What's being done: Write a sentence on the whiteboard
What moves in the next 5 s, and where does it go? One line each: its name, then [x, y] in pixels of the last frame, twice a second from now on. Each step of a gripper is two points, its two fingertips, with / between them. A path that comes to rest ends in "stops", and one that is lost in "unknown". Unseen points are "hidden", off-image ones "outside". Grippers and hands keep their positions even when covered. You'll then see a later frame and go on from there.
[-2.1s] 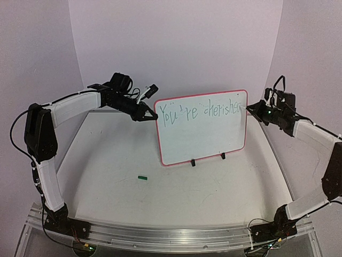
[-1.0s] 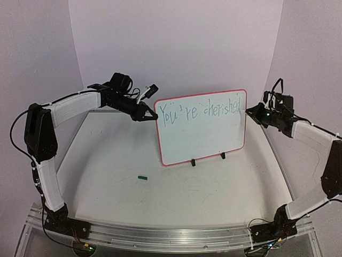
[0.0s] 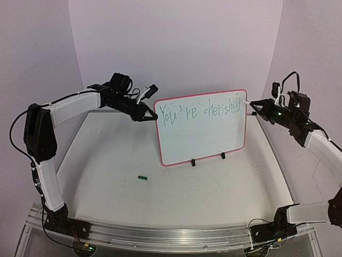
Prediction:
white marker pen: [252, 104] [221, 119] [205, 133] [181, 148] [175, 144] [175, 143] [176, 141] [175, 137] [175, 139] [176, 145] [178, 145]
right gripper: [250, 104]/[250, 102] [219, 119]/[219, 117] [203, 133]/[203, 131] [179, 148]/[179, 146] [172, 145]/[172, 142] [172, 144]/[172, 141] [174, 143]/[174, 140] [172, 138]/[173, 136] [172, 140]/[173, 137] [174, 147]/[174, 144] [175, 146]/[176, 144]

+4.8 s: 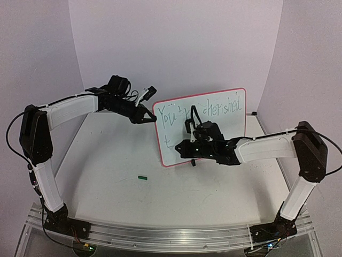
white marker pen: [177, 147] [180, 140] [178, 140] [179, 140] [181, 144] [181, 147] [181, 144] [182, 140] [182, 140] [181, 142] [181, 144]
right gripper: [175, 148]/[175, 146] [177, 141]/[177, 139] [176, 141]/[176, 139] [176, 141]/[177, 139] [178, 145]/[179, 143] [178, 148]/[179, 145] [179, 145]/[179, 143] [180, 141]/[180, 138] [180, 142]/[180, 139] [179, 144]/[180, 141] [178, 146]/[178, 143]

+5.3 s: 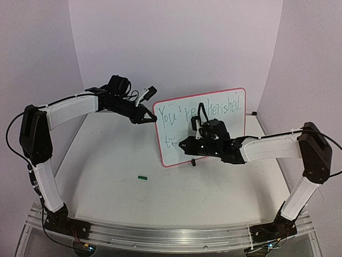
white marker pen: [181, 144] [182, 139] [184, 136] [185, 139] [186, 141] [186, 141] [186, 144] [187, 141] [187, 139] [188, 138] [188, 142]
right gripper: [178, 146]/[178, 143] [180, 140]/[181, 138] [182, 138]/[182, 136] [183, 140]/[183, 138] [184, 142]/[184, 140] [183, 142]/[184, 140] [184, 145]/[184, 142] [184, 143]/[185, 140] [185, 140]/[186, 138] [185, 139]/[186, 137] [185, 143]/[186, 140]

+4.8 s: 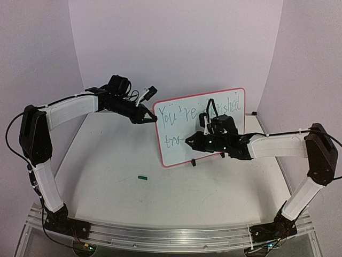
white marker pen: [188, 141] [189, 142] [189, 143] [191, 138] [191, 132] [191, 132] [192, 137] [193, 141] [195, 137] [194, 136] [196, 141]
right gripper: [185, 142]/[185, 140] [186, 143]/[186, 141] [186, 144]/[187, 142] [189, 139]/[190, 137] [189, 132]/[189, 130] [189, 133]/[189, 131] [190, 138]/[190, 136] [191, 142]/[192, 140] [192, 138]/[193, 136] [192, 137]/[193, 135] [194, 141]/[194, 139]

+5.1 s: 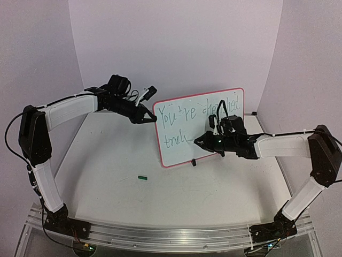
white marker pen: [196, 142] [198, 135] [198, 138] [195, 143] [193, 148] [199, 140] [202, 140] [202, 141] [203, 139] [206, 134] [212, 132]
right gripper: [194, 142]/[194, 140] [196, 135]/[196, 133] [196, 138]/[197, 136] [193, 144]/[193, 141] [191, 149]/[191, 147] [197, 140]/[197, 138] [199, 141]/[200, 139] [199, 141]/[200, 139] [201, 140]/[201, 137] [204, 135]/[204, 133] [209, 132]/[210, 130]

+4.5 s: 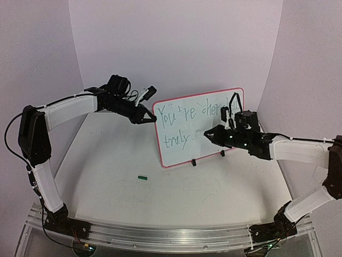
white marker pen: [206, 134] [212, 132] [217, 130] [216, 139] [215, 149] [215, 150] [214, 151] [214, 153] stops
left gripper: [156, 120]/[157, 118] [156, 124]/[157, 121] [156, 127]/[157, 124] [153, 152]/[154, 148] [150, 176]/[151, 173] [149, 182]/[151, 178] [147, 186]/[149, 180] [144, 187]/[148, 181] [141, 189]/[146, 181] [143, 190]/[148, 184] [151, 191]/[152, 188]
right gripper: [204, 135]/[204, 133] [209, 132]/[210, 130] [215, 130]/[215, 127] [214, 139]/[214, 137] [213, 149]/[213, 147] [212, 150]/[213, 148] [212, 151]/[212, 149] [211, 153]/[212, 151] [211, 155]/[211, 153] stops

